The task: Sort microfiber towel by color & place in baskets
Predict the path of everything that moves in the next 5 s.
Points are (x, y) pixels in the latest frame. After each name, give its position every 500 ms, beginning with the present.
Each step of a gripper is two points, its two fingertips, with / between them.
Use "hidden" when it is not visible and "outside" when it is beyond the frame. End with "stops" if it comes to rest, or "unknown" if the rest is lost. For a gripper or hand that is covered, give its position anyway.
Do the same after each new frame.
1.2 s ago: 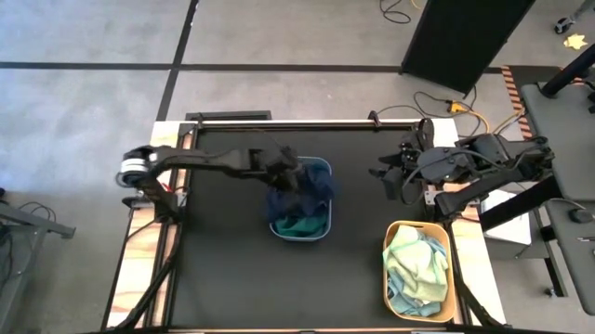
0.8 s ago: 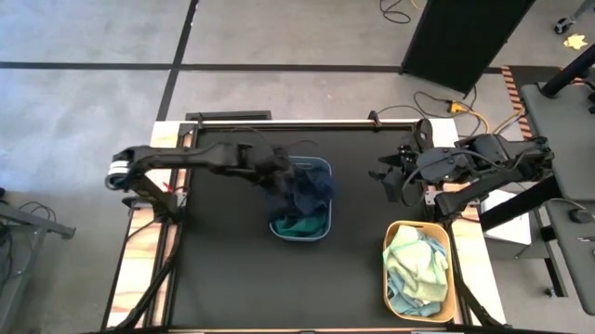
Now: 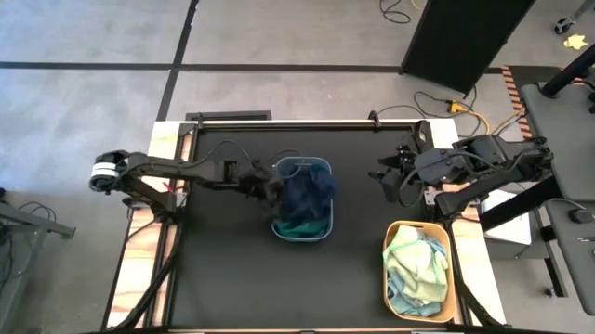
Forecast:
left gripper: (278, 204)/(271, 210) (310, 201)/(303, 208) (313, 197)/(305, 203) (317, 193)/(309, 199) (322, 188)/(313, 195) (322, 175)/(314, 184) (301, 172)/(297, 182) (258, 154)/(253, 163) (263, 173)/(262, 182) (256, 178)/(256, 187) (243, 180)/(243, 189)
right gripper: (367, 173)/(377, 161) (366, 174)/(375, 161) (365, 177)/(375, 164) (365, 179)/(374, 163) (364, 180)/(374, 162) (358, 187)/(355, 172) (330, 181)/(329, 176) (369, 165)/(370, 161) (367, 191)/(364, 188) (375, 199)/(373, 193) (385, 192)/(383, 189)

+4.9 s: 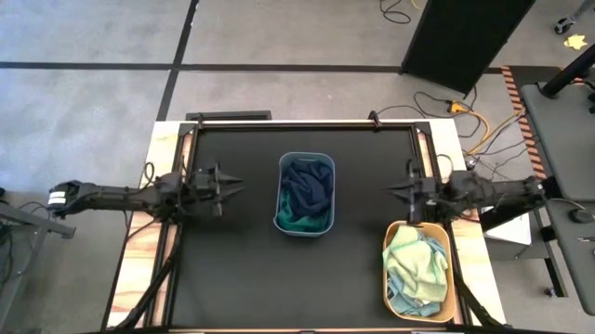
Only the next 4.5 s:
left gripper: (244, 179)/(244, 188) (239, 185)/(239, 194) stops
right gripper: (387, 191)/(385, 187) (377, 196)/(377, 194) stops

